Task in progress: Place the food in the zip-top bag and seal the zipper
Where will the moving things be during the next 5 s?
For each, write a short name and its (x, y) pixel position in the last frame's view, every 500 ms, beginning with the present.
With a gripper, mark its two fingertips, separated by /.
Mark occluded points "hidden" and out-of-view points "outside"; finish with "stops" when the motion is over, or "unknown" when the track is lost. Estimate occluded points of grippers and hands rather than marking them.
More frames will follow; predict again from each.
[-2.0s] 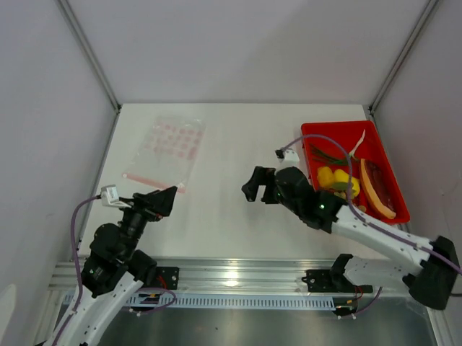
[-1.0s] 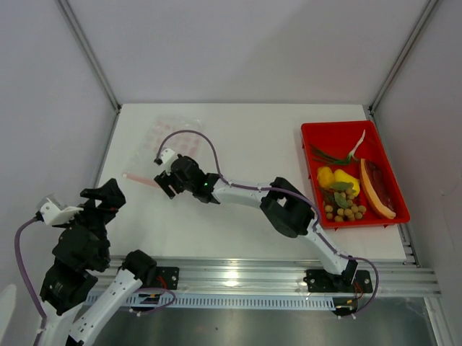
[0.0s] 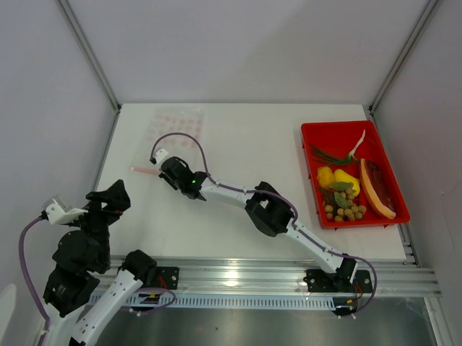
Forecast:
clear zip-top bag with pink dots: (170, 142) (170, 142) (170, 142) (170, 142) (170, 142) (170, 142) (171, 141) (178, 143) (202, 158) (210, 171) (221, 177)
robot's left gripper: (99, 195)/(119, 180) (117, 193)/(136, 182) (137, 187)/(158, 173) (153, 182)/(165, 163) (159, 185)/(163, 167) (164, 175)/(166, 162) (166, 170)/(167, 159) (168, 158)/(168, 158) (200, 168)/(200, 168) (207, 181)/(207, 181) (210, 186)/(210, 186)
robot's right gripper: (174, 177)/(174, 177) (175, 164)/(184, 156) (201, 181)/(212, 175) (251, 168)/(266, 165) (270, 183)/(284, 180) (279, 185)/(294, 181) (280, 185)/(295, 181) (264, 193)/(278, 188) (231, 194)/(243, 187) (222, 198)/(232, 190) (214, 202)/(227, 189)

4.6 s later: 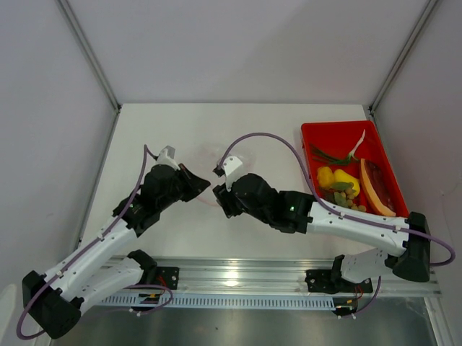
clear zip-top bag with pink dots: (217, 173) (223, 178) (223, 181) (220, 182) (217, 183) (211, 186) (199, 185) (199, 186) (219, 192) (222, 184) (218, 198)
robot's left gripper: (209, 183)/(209, 183) (211, 187)/(211, 187) (213, 188)/(213, 188) (204, 194)/(214, 187) (190, 213)/(198, 206) (199, 212)/(207, 204) (198, 190)/(198, 190) (221, 189)/(221, 189) (240, 204)/(240, 204) (251, 177)/(251, 177) (253, 196)/(254, 196)
robot's right gripper: (218, 200)/(229, 190) (214, 202)/(227, 189) (220, 202)/(228, 195) (224, 196)/(224, 196) (223, 195)/(223, 195) (223, 194)/(223, 194) (222, 191)/(222, 191) (230, 192)/(230, 192) (258, 199)/(258, 199) (247, 205)/(247, 205) (256, 202)/(256, 203)

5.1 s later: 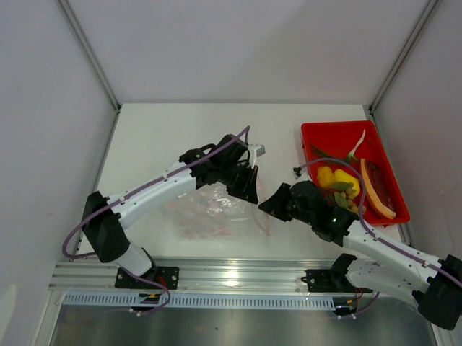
clear zip-top bag with pink dots: (219, 206) (223, 210) (220, 211) (223, 212) (223, 212) (223, 212) (224, 207) (229, 199) (227, 194) (226, 196) (227, 201)
robot's left gripper: (256, 202)/(257, 203) (258, 205)/(258, 205) (257, 205)/(257, 205) (244, 206)/(252, 210) (249, 207)/(252, 208) (250, 211)/(250, 211) (248, 207)/(248, 207) (251, 195)/(251, 195) (250, 191)/(250, 191) (251, 194)/(251, 194) (250, 202)/(250, 202)
robot's right gripper: (260, 206)/(262, 207) (266, 199)/(273, 200) (260, 199)/(261, 199) (259, 192)/(259, 192) (258, 193)/(258, 193) (261, 193)/(261, 193) (264, 189)/(264, 189) (266, 179)/(289, 182) (322, 168)/(346, 180) (353, 172)/(375, 182) (358, 169)/(378, 174)

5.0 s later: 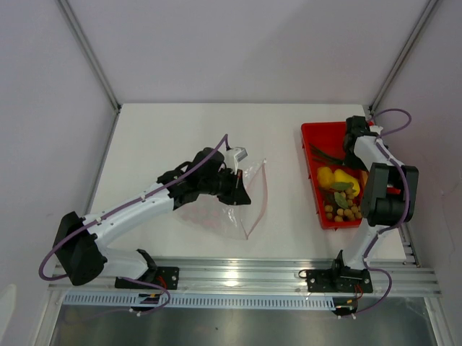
clear zip-top bag with pink dots: (227, 201) (227, 203) (227, 204) (231, 202) (238, 199) (242, 199) (242, 198) (251, 190) (257, 188) stops
orange and dark red meat slab: (376, 189) (376, 189) (376, 189) hidden (330, 130) (319, 134) (310, 140) (299, 152) (278, 167) (260, 198) (255, 203)
robot's left gripper: (250, 202)/(250, 202) (252, 202)/(252, 202) (253, 203)/(253, 203) (255, 201)/(255, 201) (266, 194)/(266, 194) (271, 193)/(271, 193) (271, 188)/(271, 188) (272, 179)/(272, 179) (274, 171)/(274, 171) (271, 168)/(271, 168) (265, 171)/(265, 171)
robot's right gripper: (358, 170)/(378, 175) (362, 178)/(376, 180) (371, 178)/(371, 178) (370, 156)/(370, 157) (354, 122)/(354, 122) (317, 132)/(318, 132) (317, 134)/(317, 134) (305, 147)/(306, 147) (280, 158)/(282, 159) (289, 142)/(308, 146) (338, 124)/(356, 136)

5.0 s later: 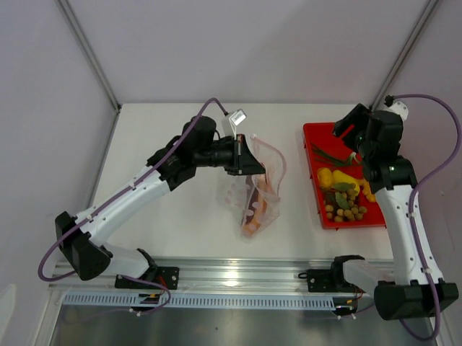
clear zip-top bag with pink dots: (256, 187) (251, 202) (242, 213) (241, 214) (241, 215) (241, 215) (241, 215) (238, 216) (238, 216) stops
orange and dark red meat slab: (256, 203) (251, 218) (241, 228) (241, 229) (240, 230) stops
green onion: (341, 154) (341, 154) (341, 154) (341, 154) (341, 153) (350, 125) (329, 125) (284, 163) (254, 190) (243, 206) (244, 207)
robot's left gripper: (265, 171)/(265, 171) (262, 182)/(262, 182) (258, 189)/(258, 189) (257, 192)/(257, 192) (257, 192)/(257, 192) (257, 192)/(257, 192) (258, 193)/(258, 193) (255, 195)/(255, 195) (251, 195)/(251, 195) (248, 196)/(248, 196) (246, 198)/(246, 198)
robot's right gripper: (338, 124)/(356, 136) (359, 142)/(372, 153) (358, 147)/(366, 153) (351, 155)/(358, 159) (354, 156)/(355, 157) (366, 126)/(366, 126) (341, 104)/(341, 104) (282, 149)/(282, 149) (251, 178)/(251, 178) (243, 191)/(243, 191) (247, 195)/(260, 190)

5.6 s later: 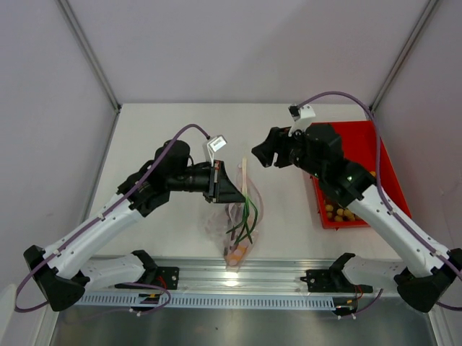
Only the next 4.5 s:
clear zip-top bag with pink dots: (235, 216) (235, 216) (236, 217) (238, 219) (239, 219) (229, 234) (229, 231) (245, 214) (245, 224) (227, 226)
orange and dark red meat slab: (238, 231) (238, 231) (238, 230) (240, 228) (240, 228) (229, 247) (227, 241) (249, 224) (244, 234) (217, 227)
green onion: (245, 208) (245, 208) (245, 207) (250, 214) (251, 218) (247, 231) (245, 239) (249, 225) (260, 215) (253, 231)
robot's left gripper: (245, 199)/(245, 199) (245, 201)/(245, 201) (245, 201)/(245, 201) (246, 201)/(246, 201) (248, 204)/(248, 204) (250, 205)/(250, 205) (251, 208)/(251, 208) (252, 208)/(252, 208) (256, 202)/(256, 202) (265, 191)/(265, 191)
robot's right gripper: (253, 150)/(269, 146) (240, 162)/(249, 158) (241, 161)/(242, 161) (257, 162)/(257, 162) (257, 162)/(257, 162) (249, 180)/(249, 180) (251, 196)/(251, 196) (261, 175)/(261, 175) (280, 174)/(280, 174) (259, 206)/(259, 206)

